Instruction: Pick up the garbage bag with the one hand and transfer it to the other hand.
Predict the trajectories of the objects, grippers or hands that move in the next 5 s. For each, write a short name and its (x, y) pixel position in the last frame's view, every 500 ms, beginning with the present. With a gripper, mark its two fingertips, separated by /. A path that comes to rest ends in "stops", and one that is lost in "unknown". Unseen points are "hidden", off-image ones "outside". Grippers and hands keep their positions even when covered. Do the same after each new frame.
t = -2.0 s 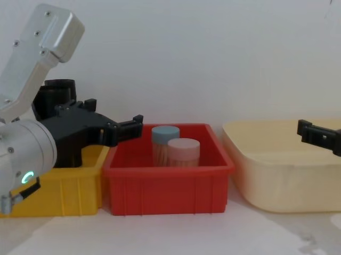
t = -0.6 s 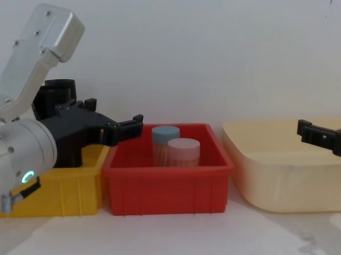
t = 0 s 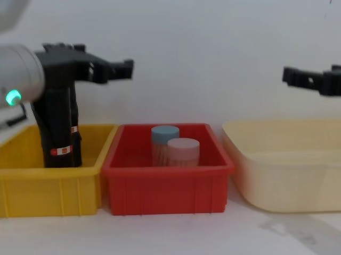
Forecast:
left gripper: (131, 70)/(83, 53) (79, 68)/(37, 58) (41, 71)/(3, 66) (56, 95)/(18, 88) (80, 111)/(41, 106) (88, 116)/(50, 110) (91, 118)/(53, 112) (92, 118)/(53, 113) stops
right gripper: (285, 75)/(334, 72) (245, 65)/(286, 63) (214, 59)/(248, 56) (218, 67)/(251, 65) (222, 75)/(253, 72) (205, 94)/(238, 89) (189, 110)/(221, 104) (177, 120)/(210, 113) (169, 131)/(200, 123) (165, 142)/(196, 133) (164, 148)/(191, 139)

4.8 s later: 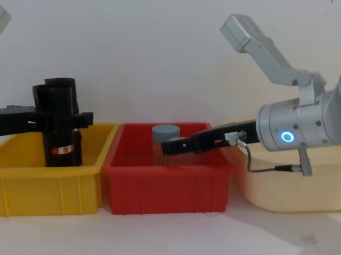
black garbage bag roll: (58, 137) (61, 135) (64, 132) (73, 108) (113, 50) (172, 30) (213, 36) (248, 47) (256, 50) (259, 51) (259, 51)
toothpick jar with pink lid: (184, 165) (184, 164) (184, 163) (186, 142) (215, 83) (276, 51) hidden hidden hidden hidden hidden
left gripper: (92, 118)/(54, 113) (90, 116)/(59, 111) (87, 113)/(64, 109) (93, 89)/(75, 85) (133, 28)/(116, 25) (191, 4)/(178, 4) (230, 11)/(218, 13) (264, 23)/(253, 25) (271, 25)/(259, 27) (273, 25)/(262, 28) (274, 25)/(263, 28)
right gripper: (163, 149)/(193, 139) (164, 148)/(188, 140) (165, 148)/(183, 141) (170, 125)/(183, 121) (200, 65)/(213, 63) (262, 33)/(275, 32) outside outside outside outside outside

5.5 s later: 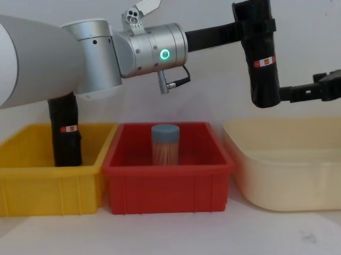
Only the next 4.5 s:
black garbage bag roll: (259, 51) (259, 51) (259, 51) (258, 52) (255, 52) (254, 52) (274, 48) (318, 78) (338, 153) (338, 153)
left gripper: (274, 25)/(263, 28) (274, 25)/(263, 28) (274, 25)/(263, 28) (274, 25)/(263, 28) (274, 25)/(263, 28) (277, 25)/(260, 28) (280, 24)/(252, 30) (282, 23)/(248, 30) stops
right gripper: (280, 94)/(315, 81) (261, 92)/(296, 79) (245, 86)/(279, 73) (236, 80)/(267, 70) (236, 77)/(255, 71) (237, 76)/(249, 71) (257, 72)/(269, 68) (299, 67)/(311, 63) (330, 65)/(340, 57) (340, 65)/(340, 55)

